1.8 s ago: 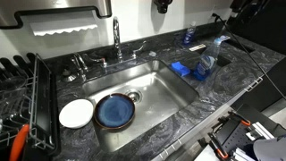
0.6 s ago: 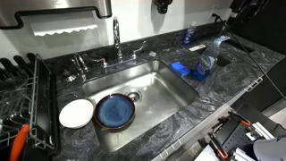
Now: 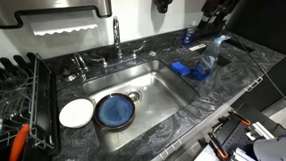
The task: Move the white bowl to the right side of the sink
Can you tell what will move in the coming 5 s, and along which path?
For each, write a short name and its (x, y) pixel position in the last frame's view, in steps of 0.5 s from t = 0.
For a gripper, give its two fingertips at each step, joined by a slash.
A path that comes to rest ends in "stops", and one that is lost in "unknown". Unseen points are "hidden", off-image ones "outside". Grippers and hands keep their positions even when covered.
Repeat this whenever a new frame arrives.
gripper: (213, 25)/(201, 28) (186, 42)/(174, 46) (169, 54)/(162, 62) (163, 63)/(158, 74) (163, 66)/(157, 77) (161, 69)/(154, 78) (147, 83)/(131, 89) (126, 91)/(105, 95) (115, 97)/(93, 102) (110, 101)/(88, 108) (106, 102)/(86, 109)

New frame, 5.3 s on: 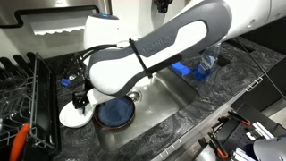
white bowl: (76, 114) (76, 114) (76, 113) (88, 105) (109, 93) (135, 82) (160, 72) (172, 64) (171, 60) (170, 56) (171, 53)
gripper: (104, 103)/(84, 110) (93, 108)/(85, 111) (91, 107)/(90, 107) (103, 97)/(101, 98) (123, 87)/(121, 88) (145, 79)/(144, 80) (172, 70)/(171, 71) (183, 61)/(182, 61) (180, 60)/(179, 60) (180, 56)/(179, 56) (181, 55)/(179, 54)

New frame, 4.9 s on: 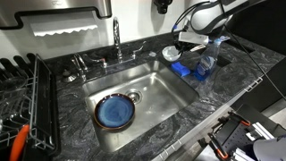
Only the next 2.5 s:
gripper: (181, 54)/(180, 54) (179, 56)/(178, 56) (178, 57)/(177, 56) (177, 58)/(174, 57) (177, 55)/(168, 52) (173, 53)/(160, 50)

